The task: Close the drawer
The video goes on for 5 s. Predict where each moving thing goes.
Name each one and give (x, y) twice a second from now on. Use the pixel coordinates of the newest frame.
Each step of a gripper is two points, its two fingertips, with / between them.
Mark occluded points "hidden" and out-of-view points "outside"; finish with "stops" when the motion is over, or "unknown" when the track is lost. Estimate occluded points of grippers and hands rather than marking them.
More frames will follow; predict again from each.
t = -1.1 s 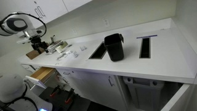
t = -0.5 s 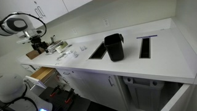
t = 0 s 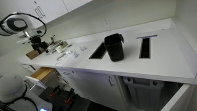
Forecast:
gripper: (48, 53)/(41, 54) (48, 53)/(41, 54) (41, 55)/(33, 58) (35, 60)/(27, 65) (33, 65)/(25, 70) (32, 65)/(24, 71) (26, 73)/(19, 79) (25, 80)/(23, 82) (21, 82)/(21, 82) (26, 82)/(26, 82) (30, 82)/(30, 82)

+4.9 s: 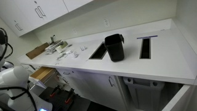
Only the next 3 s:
wooden drawer with white front: (42, 76) (42, 76) (45, 74) (49, 71) (52, 69) (54, 68) (54, 68)
gripper: (30, 82)/(30, 82) (33, 82)/(33, 82) (37, 79)/(37, 79) (43, 73)/(43, 73) (47, 71)/(47, 71) (46, 71)/(46, 71) (37, 70)/(37, 70)

